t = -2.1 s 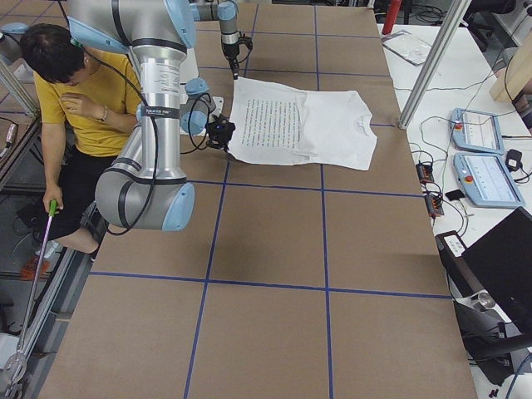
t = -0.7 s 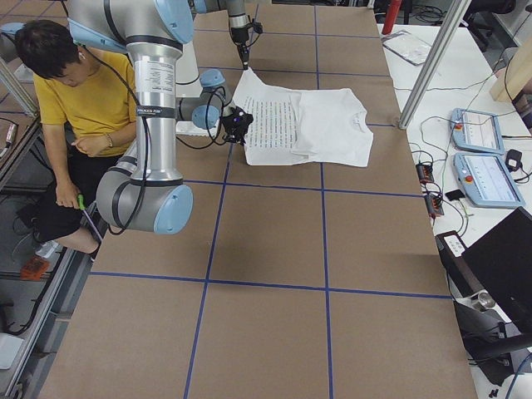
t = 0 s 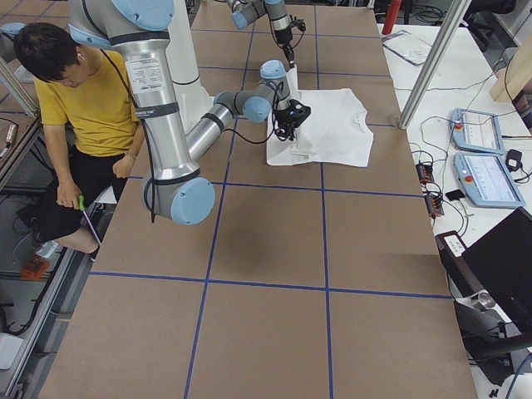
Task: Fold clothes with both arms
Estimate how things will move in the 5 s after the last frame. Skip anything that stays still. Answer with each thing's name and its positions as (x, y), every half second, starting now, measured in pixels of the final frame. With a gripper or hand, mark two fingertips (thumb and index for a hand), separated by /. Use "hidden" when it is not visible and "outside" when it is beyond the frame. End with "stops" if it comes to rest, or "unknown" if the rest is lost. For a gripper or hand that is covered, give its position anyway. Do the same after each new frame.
white T-shirt: (317, 126) (321, 126) (326, 125) (326, 125) (327, 125) (328, 125) stops
hand on the left: (79, 206)/(72, 208) (79, 206)/(72, 207) (80, 205)/(72, 207) (80, 205)/(72, 207) (80, 205)/(72, 207) (80, 205)/(72, 207) (80, 205)/(73, 207) (81, 205)/(74, 207) (82, 204)/(75, 206) (86, 200)/(78, 203) (95, 197)/(86, 203)
robot's left gripper: (293, 68)/(294, 68) (316, 67)/(316, 67) (328, 73)/(328, 73) (332, 77)/(332, 77) (328, 67)/(328, 67) (329, 61)/(329, 61) (335, 66)/(335, 66) (342, 74)/(342, 74) (345, 79)/(345, 80) stops
robot's right gripper: (294, 139)/(293, 140) (322, 140)/(321, 141) (337, 144)/(337, 145) (345, 146)/(344, 147) (334, 134)/(334, 135) (335, 140)/(334, 141) (348, 149)/(348, 150) (355, 154)/(354, 155) (358, 159)/(357, 160) stops

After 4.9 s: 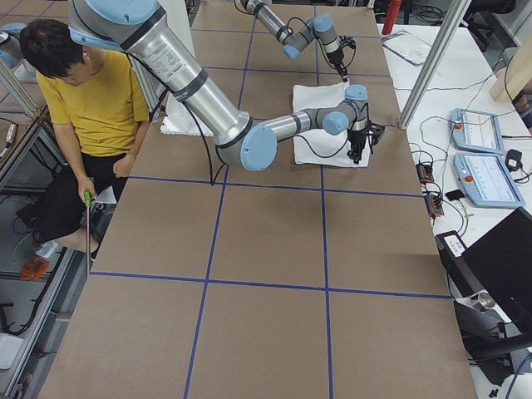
white T-shirt: (331, 126) (331, 127) (331, 127) (332, 127) (332, 127) (332, 127) (329, 128) (318, 131) (303, 134) (285, 138) (268, 142)
green-handled reacher tool: (88, 241) (95, 237) (102, 232) stops
hand on the right: (115, 168)/(116, 176) (115, 168)/(116, 176) (115, 168)/(116, 176) (112, 161)/(113, 168) (100, 133)/(98, 138) (89, 106)/(83, 108) (80, 86)/(72, 85) (79, 86)/(72, 85) (77, 86)/(70, 85) (75, 87)/(68, 86) (73, 87)/(66, 87)
robot's left gripper: (345, 82)/(345, 82) (345, 81)/(346, 82) (349, 76)/(350, 78) (351, 74)/(352, 76) (350, 74)/(352, 76) (350, 74)/(352, 75) (350, 74)/(351, 75) (350, 73)/(351, 74) (337, 69)/(339, 70) (323, 69)/(325, 69) (300, 79)/(302, 80)
robot's right gripper: (358, 161)/(357, 163) (362, 153)/(356, 162) (355, 147)/(347, 158) (319, 145)/(307, 158) (304, 149)/(292, 160) (304, 155)/(293, 164) (299, 158)/(298, 159) (279, 151)/(279, 151) (231, 140)/(231, 140) (203, 138)/(199, 140) (244, 125)/(228, 135)

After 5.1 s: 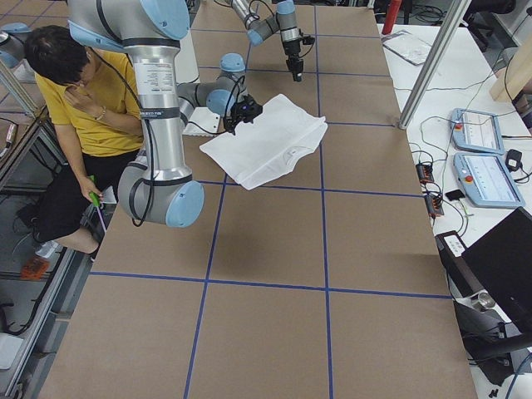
white T-shirt: (265, 142) (265, 142) (266, 142) (268, 140) (280, 135) (296, 128) (308, 123) stops
robot's left gripper: (296, 82)/(299, 82) (278, 95)/(282, 97) (277, 97)/(280, 99) (282, 99)/(282, 99) (320, 93)/(321, 93) (349, 94)/(350, 94) (351, 90)/(354, 91) (339, 76)/(341, 76) (334, 69)/(336, 70) stops
robot's right gripper: (251, 124)/(235, 135) (287, 128)/(271, 140) (290, 128)/(274, 140) (290, 129)/(274, 140) (290, 128)/(274, 140) (291, 127)/(275, 139) (291, 122)/(276, 134) (270, 122)/(264, 135) (258, 126)/(258, 137) stops

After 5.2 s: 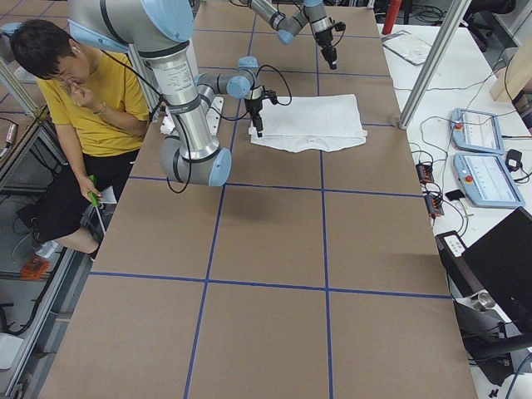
green-handled reacher tool: (104, 230) (99, 234) (94, 237) (89, 241) (84, 244) stops
hand on the left: (99, 196)/(91, 202) (96, 196)/(88, 201) (93, 195)/(84, 200) (90, 196)/(81, 201) (87, 196)/(78, 202) (86, 195)/(76, 200) (85, 193)/(75, 196) stops
hand on the right: (76, 86)/(71, 85) (70, 101)/(62, 103) (63, 114)/(55, 119) (64, 111)/(57, 115) (65, 108)/(59, 111) (79, 136)/(76, 141) (100, 183)/(102, 191) (98, 183)/(100, 192) stops
robot's right gripper: (256, 128)/(260, 137) (257, 136)/(261, 144) (257, 144)/(262, 153) (259, 132)/(258, 143) (262, 124)/(249, 134) (264, 125)/(248, 134) (264, 129)/(248, 137) (264, 132)/(249, 139) (264, 133)/(253, 138) (261, 135)/(257, 136) (258, 133)/(257, 133)

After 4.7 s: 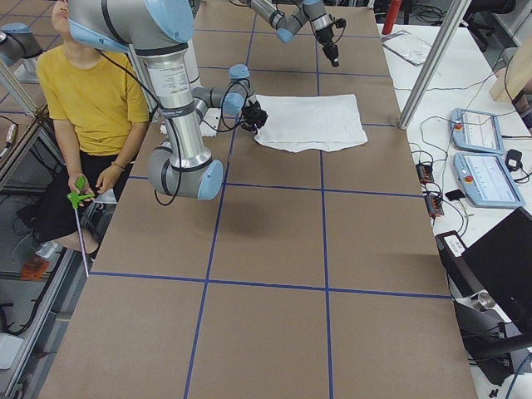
white T-shirt: (308, 123) (307, 123) (306, 123) (305, 123) (305, 123) (304, 123) (302, 123) (295, 121) (288, 119) (291, 119) (299, 119)
hand on the right: (97, 183)/(98, 193) (95, 180)/(97, 194) (92, 176)/(96, 195) (90, 174)/(95, 196) stops
robot's left gripper: (335, 67)/(337, 67) (328, 68)/(330, 68) (296, 79)/(299, 79) (264, 90)/(267, 90) (253, 94)/(256, 95) (250, 96)/(254, 96) (251, 97)/(251, 97) (251, 92)/(251, 92) (241, 76)/(241, 76) (253, 68)/(253, 68) (284, 70)/(284, 70)
robot's right gripper: (259, 135)/(258, 135) (257, 132)/(256, 133) (254, 131)/(253, 132) (254, 130)/(253, 130) (254, 129)/(253, 130) (253, 129)/(252, 129) (253, 129)/(252, 129) (253, 127)/(252, 127) (243, 121)/(242, 121) (259, 110)/(258, 110) (286, 111)/(285, 112)

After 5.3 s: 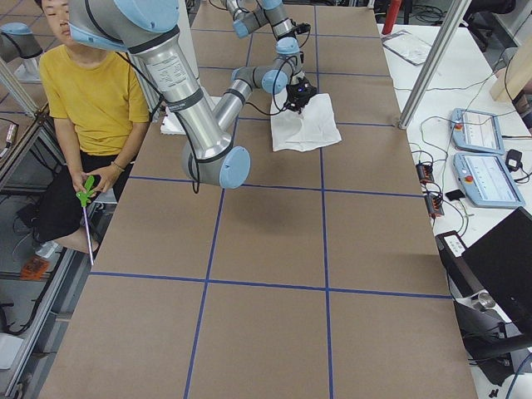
robot's left gripper: (302, 75)/(302, 75) (318, 81)/(318, 81) (327, 84)/(327, 84) (331, 84)/(331, 84) (338, 78)/(340, 79) (337, 67)/(339, 69) (337, 36)/(335, 41) (328, 10)/(323, 16) (325, 1)/(321, 7) outside/(318, 0) outside
robot's right gripper: (301, 114)/(300, 115) (319, 118)/(318, 118) (328, 123)/(327, 124) (336, 126)/(330, 131) (355, 138)/(343, 151) (363, 166)/(354, 182) (366, 215)/(365, 237) (343, 257)/(344, 284) (330, 263)/(332, 291) (324, 262)/(327, 290) (310, 249)/(311, 276)

